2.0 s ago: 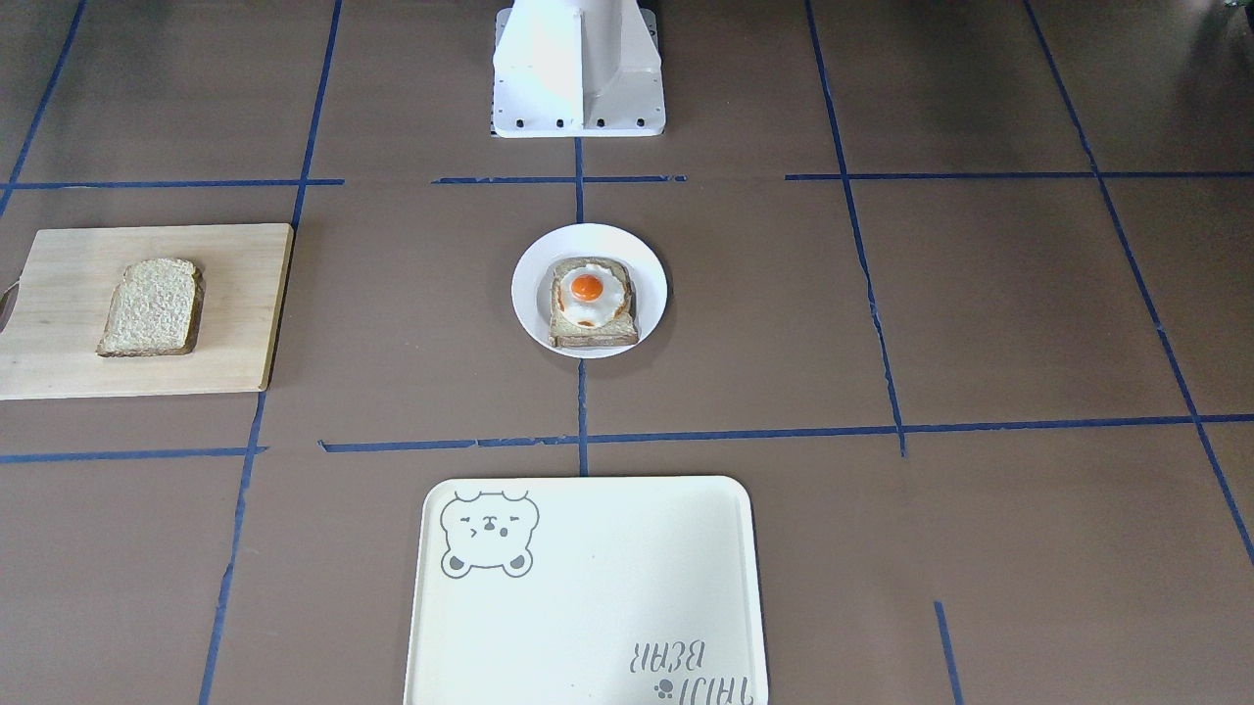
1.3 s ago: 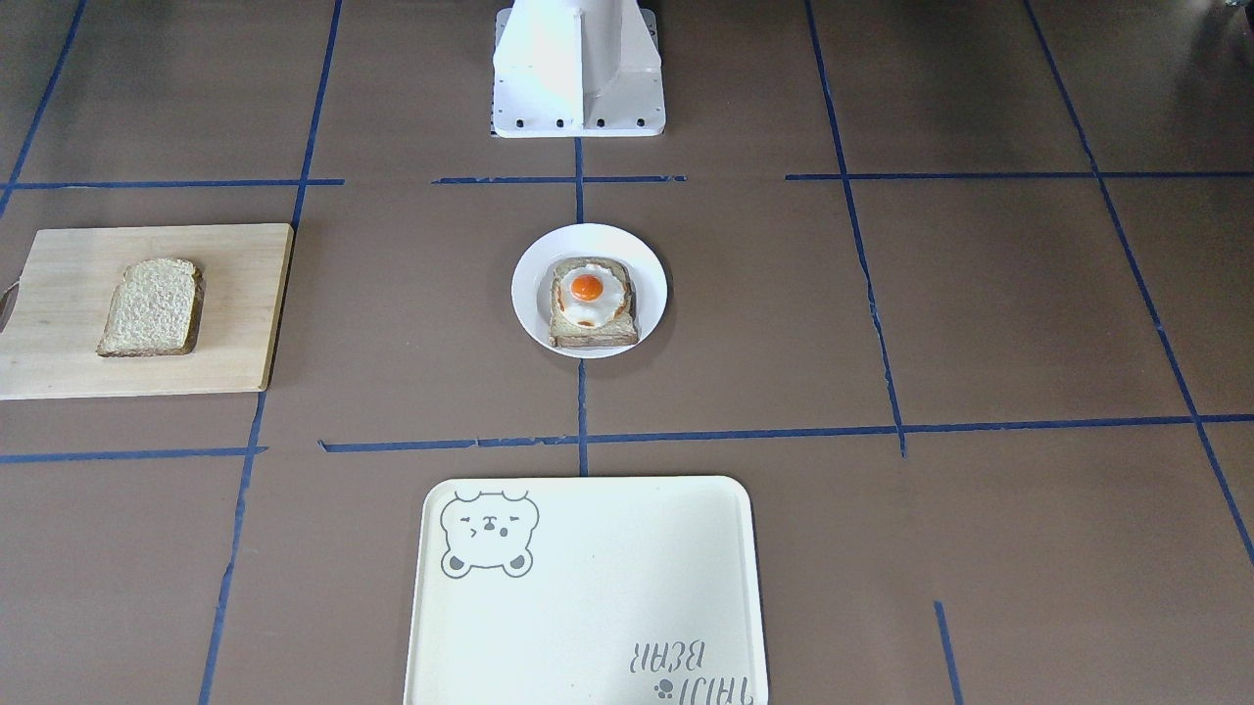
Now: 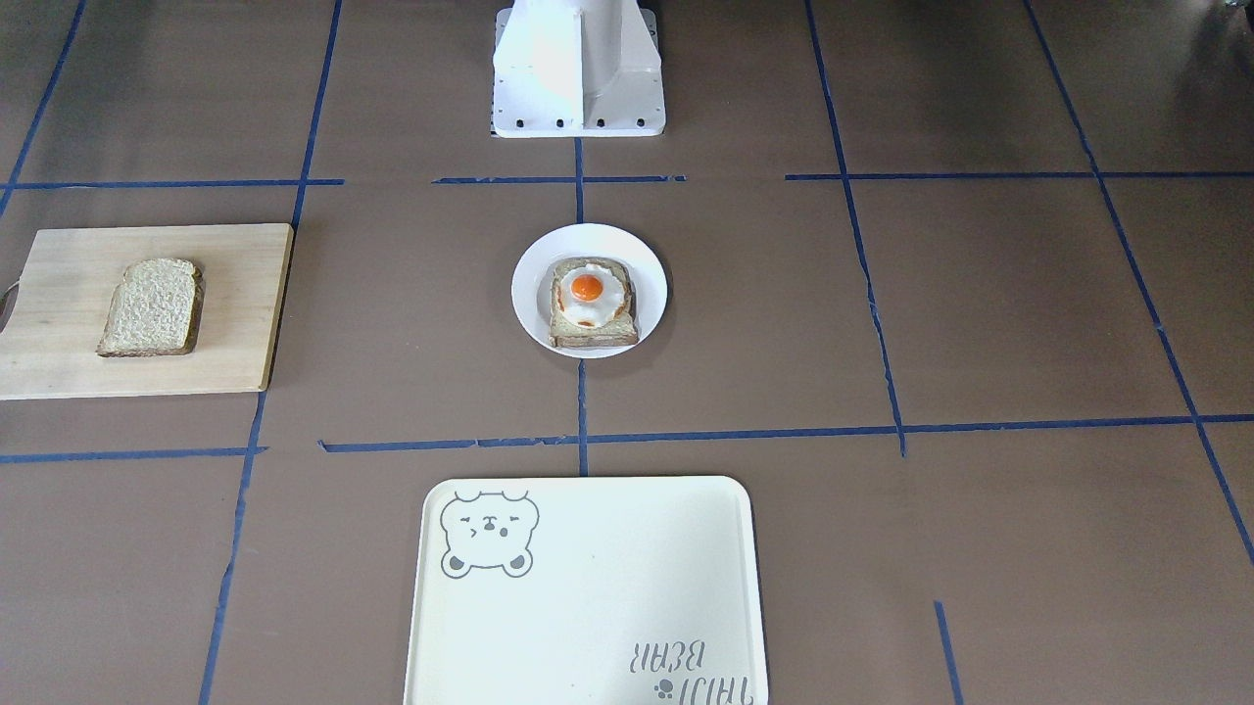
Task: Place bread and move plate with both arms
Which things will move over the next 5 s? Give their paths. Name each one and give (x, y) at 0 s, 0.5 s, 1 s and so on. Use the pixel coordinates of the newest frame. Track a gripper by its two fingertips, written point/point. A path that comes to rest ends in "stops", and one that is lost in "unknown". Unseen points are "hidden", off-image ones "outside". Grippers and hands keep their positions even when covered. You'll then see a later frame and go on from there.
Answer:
plain bread slice: (153, 305) (153, 305) (153, 305) (153, 305) (153, 305) (154, 305) (155, 305) (174, 302) (198, 299) (221, 295) (281, 303)
robot's right gripper: outside (30, 259)/outside (111, 278)/(62, 295) (134, 283)/(94, 298) (148, 286)/(109, 300) (151, 289)/(117, 301) (156, 289)/(126, 299) (160, 288)/(154, 290) (162, 276)/(159, 278) (177, 271)/(176, 272) (213, 275)/(212, 276)

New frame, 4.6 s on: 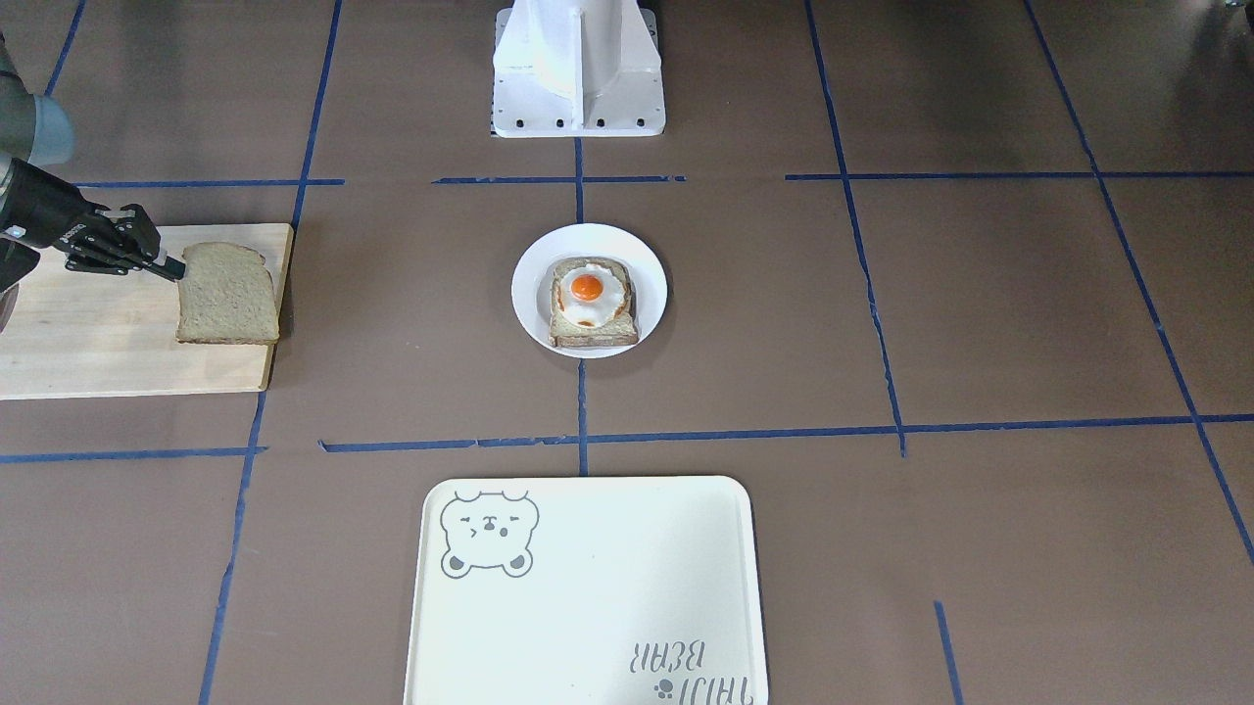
plain bread slice: (227, 294) (299, 307) (380, 312) (477, 302) (575, 292) (591, 286) stops
robot's left gripper: outside outside outside outside outside outside outside outside outside outside/(1222, 254) (1113, 282)/(1046, 260)
robot's right gripper: (184, 273)/(183, 274) (229, 276)/(228, 277) (356, 290)/(354, 291) (516, 272)/(515, 272) (563, 252)/(561, 253) (554, 251)/(553, 252) (553, 257)/(546, 260) (534, 260)/(475, 275) (356, 313)/(279, 331) (38, 319)/outside outside

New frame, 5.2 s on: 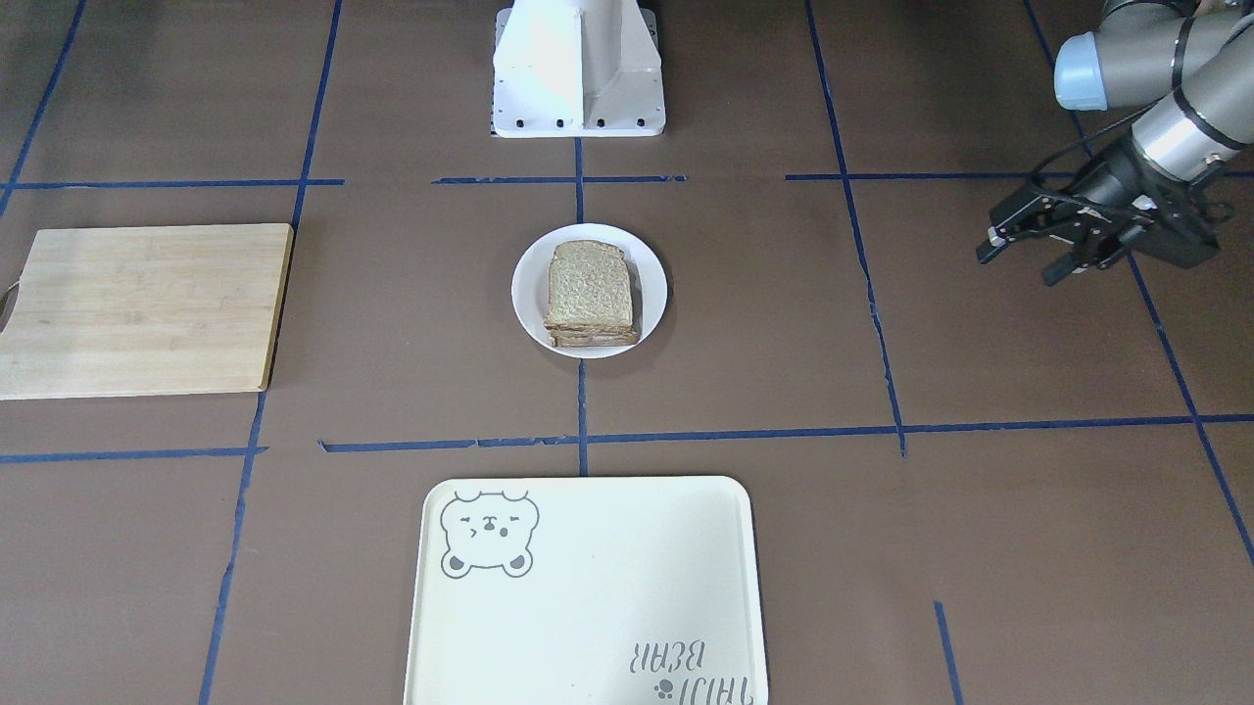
plain bread slice: (590, 286) (590, 286) (590, 286) (590, 286) (590, 286) (588, 287) (580, 290) (580, 290) (573, 284) (565, 279) (575, 382)
round white plate: (590, 290) (590, 290) (590, 290) (590, 290) (590, 290) (588, 291) (582, 294) (582, 294) (577, 287) (570, 280) (580, 380)
bread slice with fried egg: (592, 302) (592, 302) (592, 302) (592, 302) (592, 302) (590, 302) (584, 305) (584, 305) (578, 300) (570, 294) (583, 396)
robot's left gripper: (1044, 279)/(983, 259) (855, 278)/(806, 264) (712, 257)/(673, 238) (673, 269)/(638, 255) (670, 278)/(637, 267) (657, 281)/(636, 275) (652, 285)/(643, 282) (651, 284)/(642, 282) (638, 275)/(635, 274) (630, 256)/(629, 256) (638, 290)/(637, 289)

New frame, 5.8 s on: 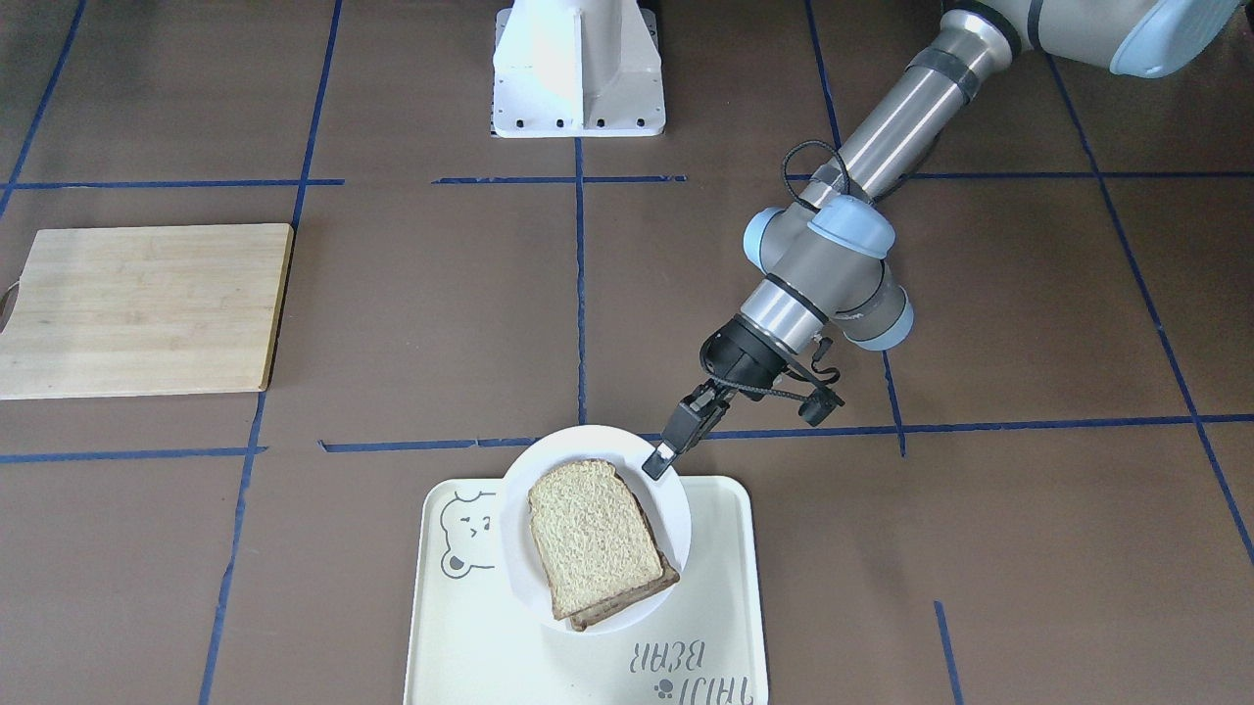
plain bread slice: (592, 537) (592, 564) (592, 591) (592, 605) stops
round white plate: (594, 529) (595, 557) (597, 585) (598, 599) stops
bread slice with fried egg: (602, 548) (601, 575) (600, 603) (600, 617) stops
robot's left gripper: (654, 469)/(653, 470) (639, 528)/(638, 529) (642, 539)/(638, 542) (722, 521)/(680, 541) (860, 469)/(792, 475) (1068, 432)/(978, 416) outside/(1195, 335) outside outside stops

